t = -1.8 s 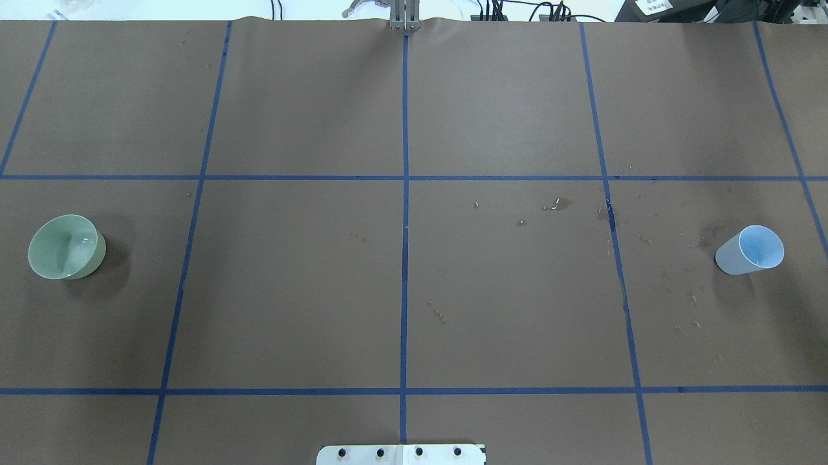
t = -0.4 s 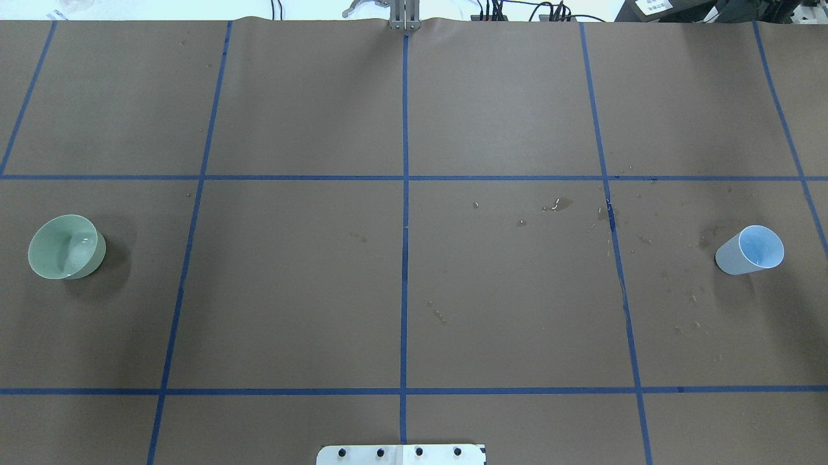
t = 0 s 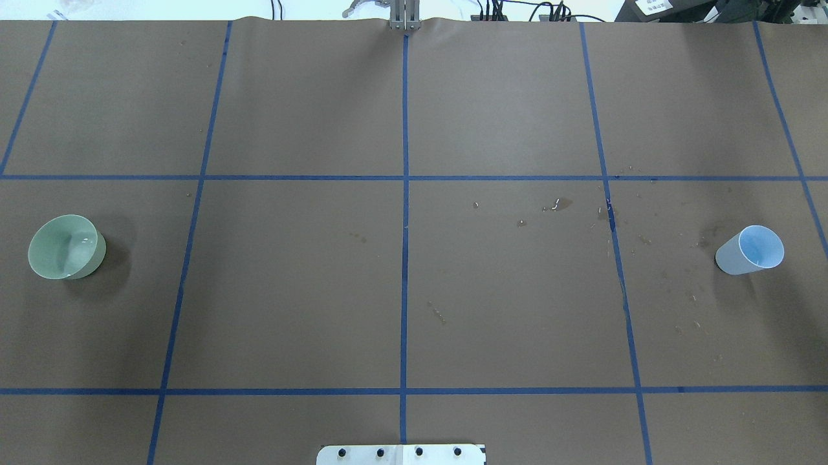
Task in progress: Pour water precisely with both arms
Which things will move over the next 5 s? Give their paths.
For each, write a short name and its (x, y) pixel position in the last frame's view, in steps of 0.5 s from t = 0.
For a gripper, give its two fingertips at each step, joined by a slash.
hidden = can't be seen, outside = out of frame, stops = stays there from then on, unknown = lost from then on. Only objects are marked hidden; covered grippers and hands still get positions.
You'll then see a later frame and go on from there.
pale green bowl: (66, 247) (66, 247) (66, 247) (66, 247) (66, 247) (124, 226) (238, 224) (353, 243) (401, 254) (406, 264) (406, 264)
robot's left gripper: outside outside outside/(21, 228) (3, 245)/(50, 246) (29, 252)/(47, 253) (78, 235)/(80, 234) (208, 230)/(210, 229) (334, 255)/(335, 255) (372, 265)/(374, 265) (376, 272)/(377, 271) (371, 273)/(385, 271)

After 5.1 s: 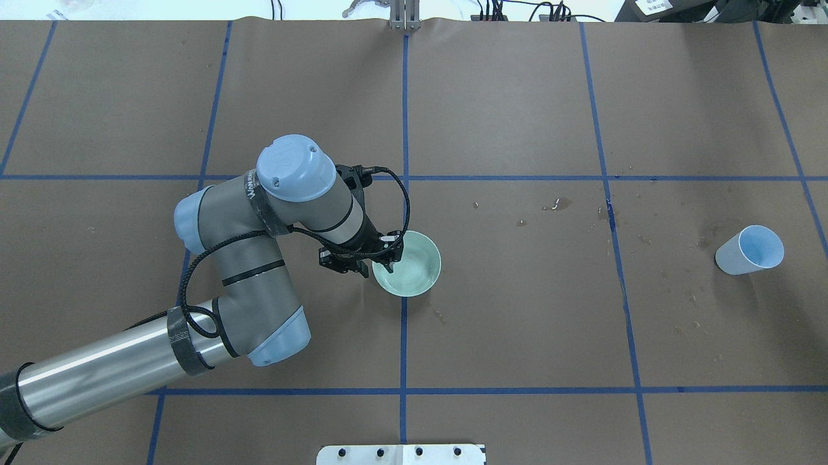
robot's left gripper: (370, 271)/(388, 267) (346, 233)/(385, 223) (335, 223)/(374, 212) (332, 221)/(372, 210) (330, 223)/(370, 211) stops
robot's right gripper: outside outside (797, 246)/outside (783, 265)/(813, 240) (781, 281)/(808, 253) (768, 282)/(794, 252) (753, 280)/(780, 251) (739, 271)/(766, 243) (730, 265)/(757, 238) stops

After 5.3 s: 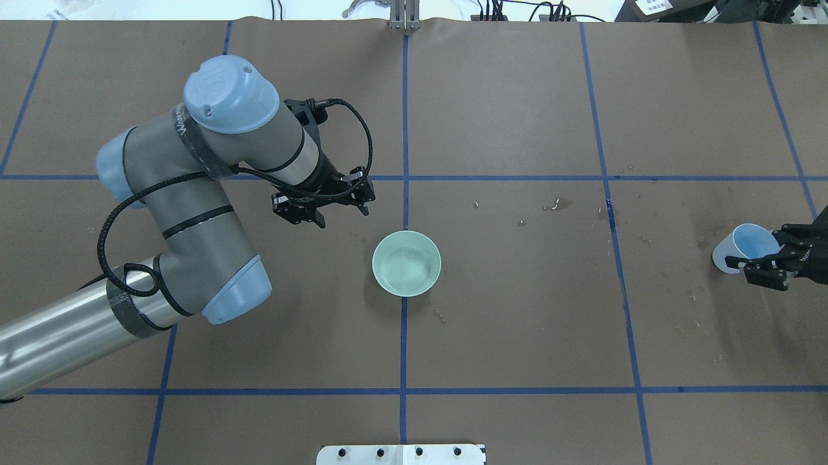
light blue cup: (747, 248) (716, 229) (653, 187) (536, 190) (466, 231) hidden hidden (443, 266) (450, 271) (454, 271) (462, 269)
robot's left gripper: (325, 222)/(364, 211) (322, 211)/(362, 199) (294, 190)/(334, 179) (238, 168)/(278, 161) (209, 158)/(249, 153) (153, 151)/(193, 150) (89, 140)/(129, 142) (82, 139)/(123, 140) stops
robot's right gripper: (725, 261)/(747, 237) (701, 243)/(719, 221) (631, 198)/(654, 177) (517, 206)/(545, 182) (449, 248)/(478, 220) (422, 261)/(447, 230) (423, 273)/(442, 238) (432, 284)/(448, 248) (440, 288)/(455, 251) (446, 289)/(459, 251) (448, 287)/(462, 249)

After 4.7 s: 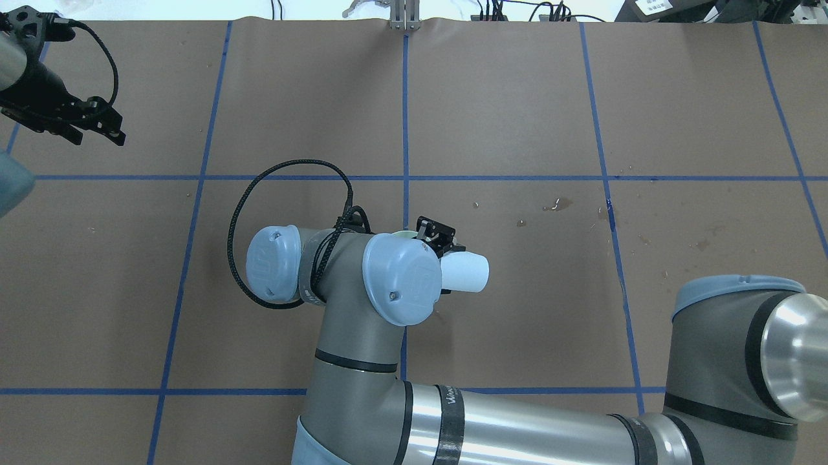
light blue cup: (455, 271) (466, 267) hidden (532, 211) (617, 179) (697, 158) (739, 168) (754, 179) (747, 196) (736, 208) (739, 212)
robot's right gripper: (447, 289)/(460, 251) (457, 286)/(476, 248) (471, 269)/(503, 240) (513, 218)/(553, 198) (593, 182)/(633, 169) (674, 161)/(713, 155) (717, 171)/(750, 166) (735, 188)/(764, 181) (721, 207)/(749, 199) (715, 216)/(743, 207) (715, 219)/(752, 207)

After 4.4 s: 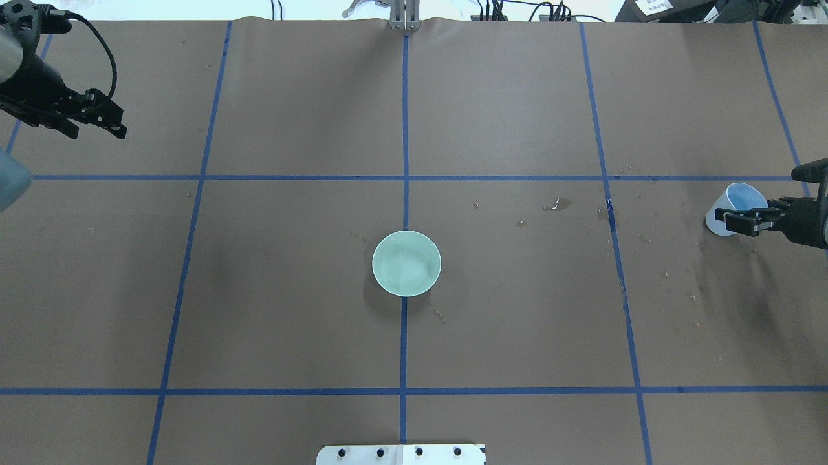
robot's left gripper: (77, 134)/(122, 135) (77, 134)/(122, 135) (77, 134)/(122, 134) (77, 133)/(123, 133) (150, 155)/(196, 151) (270, 221)/(315, 217) (336, 259)/(380, 256) (351, 267)/(389, 265) (355, 271)/(387, 269) (360, 272)/(385, 271) (375, 269)/(377, 269)
robot's right gripper: (715, 216)/(743, 207) (714, 219)/(752, 207) (728, 224)/(766, 211) (753, 226)/(793, 213) (795, 211)/outside outside outside outside outside stops

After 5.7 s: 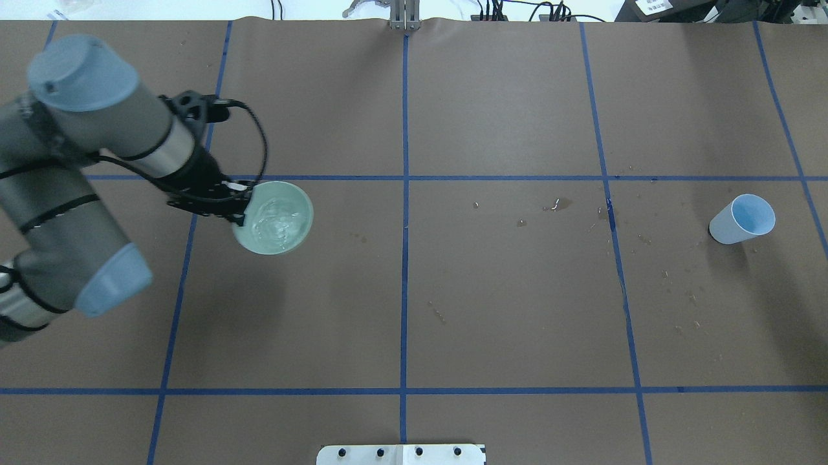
pale green bowl: (273, 217) (110, 234) (67, 242) stops
robot's left gripper: (249, 220)/(250, 220) (77, 230)/(78, 231) (39, 237)/(40, 237) (34, 239)/(36, 239) (22, 234)/(43, 240) outside/(14, 206) outside outside outside stops

